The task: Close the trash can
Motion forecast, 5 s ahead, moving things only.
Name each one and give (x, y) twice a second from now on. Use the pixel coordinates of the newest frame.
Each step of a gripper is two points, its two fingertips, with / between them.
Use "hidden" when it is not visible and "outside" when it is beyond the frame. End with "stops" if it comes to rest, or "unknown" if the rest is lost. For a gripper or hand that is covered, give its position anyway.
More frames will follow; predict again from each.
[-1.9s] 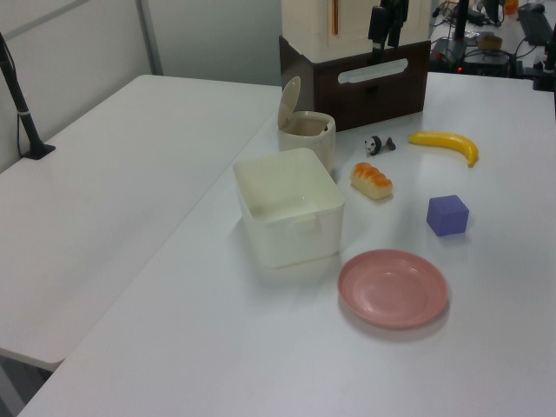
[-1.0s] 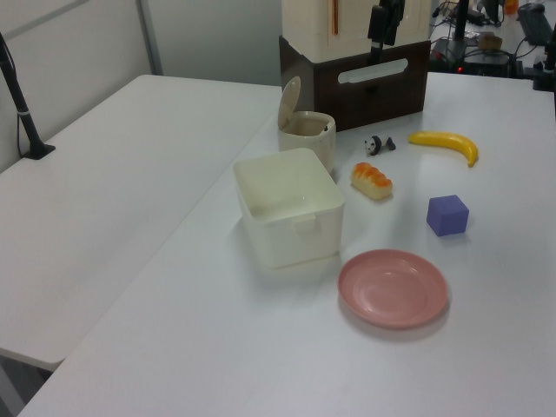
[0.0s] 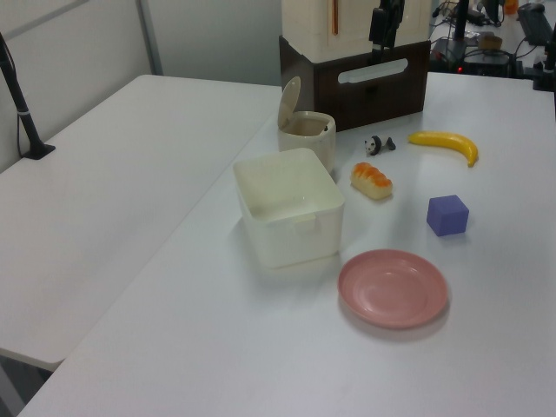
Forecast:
cream trash can lid: (289, 102) (289, 102) (289, 102) (289, 102) (289, 102) (289, 102) (289, 102) (289, 102) (290, 103) (294, 105) (298, 112)
gripper: (388, 48)/(376, 61) (389, 47)/(376, 60) (389, 47)/(376, 60) (387, 50)/(376, 61) (351, 51)/(349, 52) (300, 49)/(300, 49) (287, 70)/(287, 70) (284, 80)/(284, 81) (285, 79)/(285, 79) (297, 85)/(297, 85) (309, 96)/(309, 97)

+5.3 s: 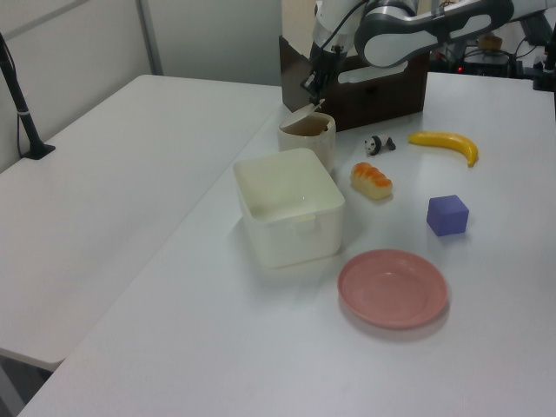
gripper: (314, 101)/(313, 101) (321, 112)/(321, 112) (327, 122)/(327, 122) (328, 123)/(328, 124) (325, 121)/(325, 121) (314, 82)/(314, 82) (350, 71)/(349, 71) (379, 67)/(375, 69) (384, 61)/(372, 71) (386, 55)/(371, 67) (387, 50)/(372, 61)

